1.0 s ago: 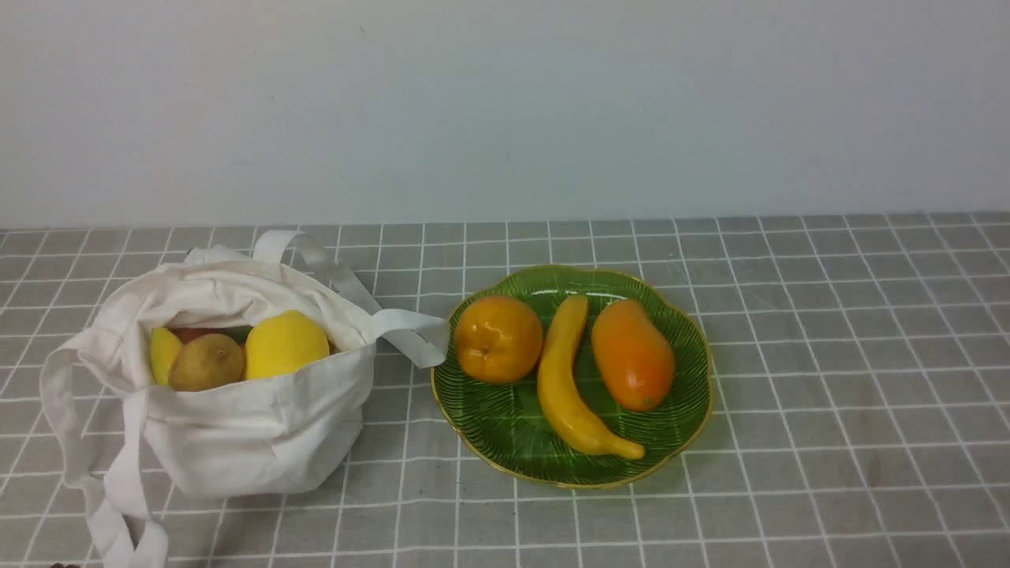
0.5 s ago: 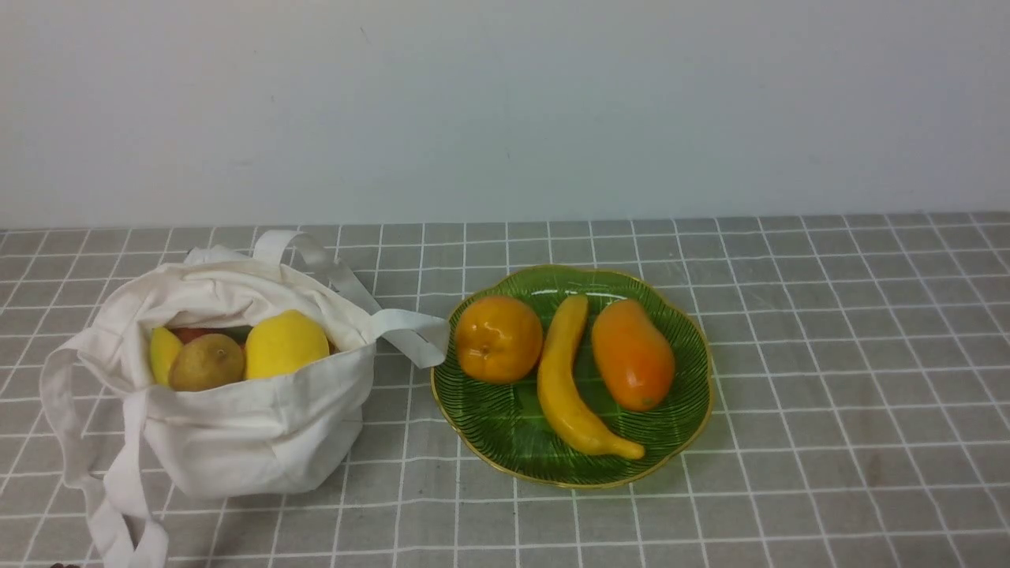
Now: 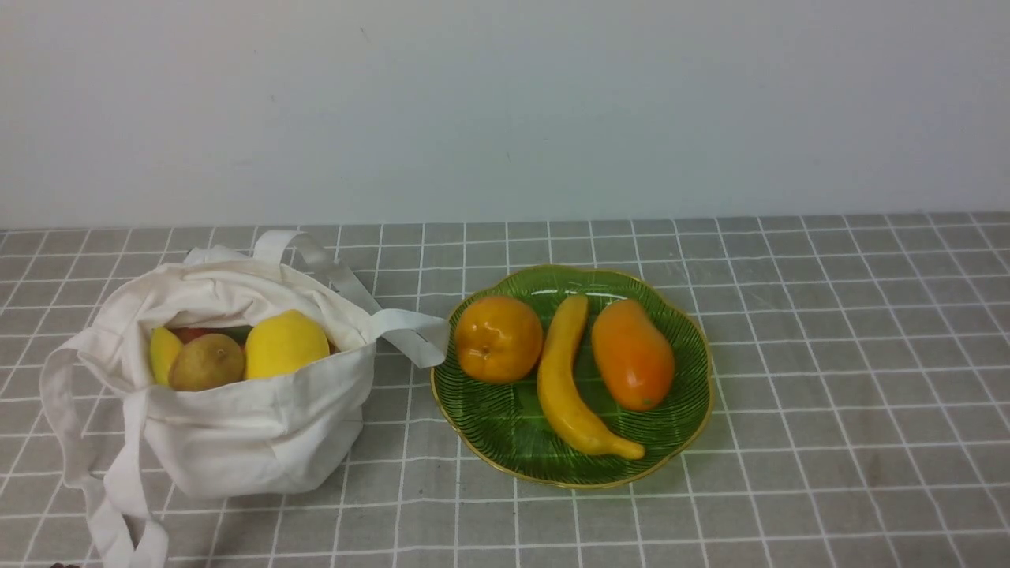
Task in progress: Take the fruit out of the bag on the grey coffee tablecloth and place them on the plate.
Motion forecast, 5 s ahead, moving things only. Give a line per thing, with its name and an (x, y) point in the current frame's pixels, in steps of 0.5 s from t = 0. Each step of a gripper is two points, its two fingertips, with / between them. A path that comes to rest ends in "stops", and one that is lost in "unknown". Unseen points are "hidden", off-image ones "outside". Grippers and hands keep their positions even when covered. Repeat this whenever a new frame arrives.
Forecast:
brown kiwi: (207, 366) (207, 366) (207, 366) (207, 366) (203, 370) (200, 374) (268, 372) (384, 367) (499, 362) (523, 397) (519, 412)
robot's left gripper: outside (82, 559)/(82, 559) outside (127, 348)/(127, 348) (194, 324)/(217, 327) (171, 340)/(249, 357) (163, 354)/(210, 366) (252, 200)/(304, 210) (523, 312)/(564, 333) (522, 358)/(576, 383) (524, 304)/(553, 314)

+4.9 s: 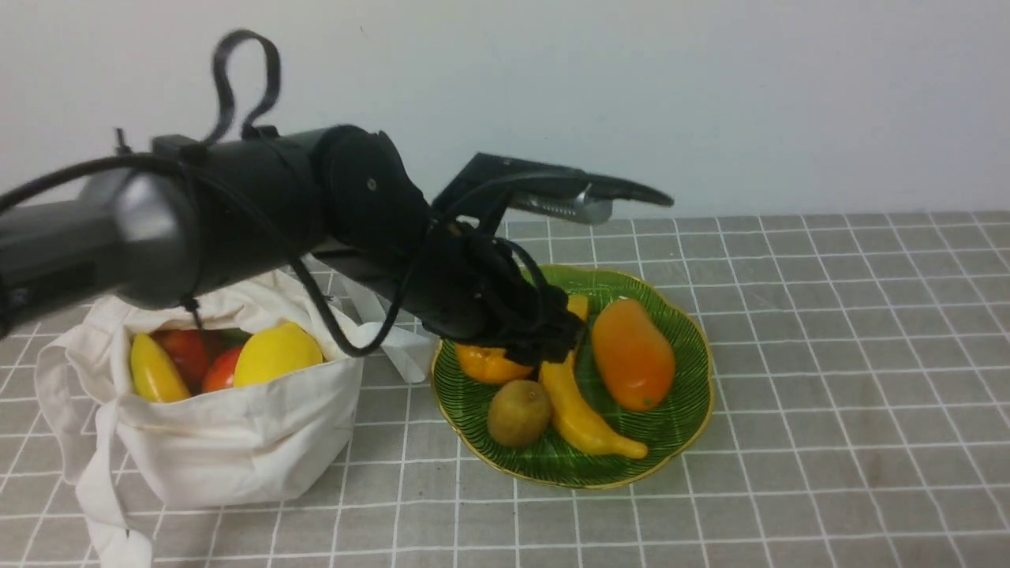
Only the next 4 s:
robot's left gripper: (521, 332)/(570, 349) (406, 202)/(406, 202) (140, 378)/(140, 378) (100, 397)/(100, 397) (8, 455)/(8, 455) outside outside stops

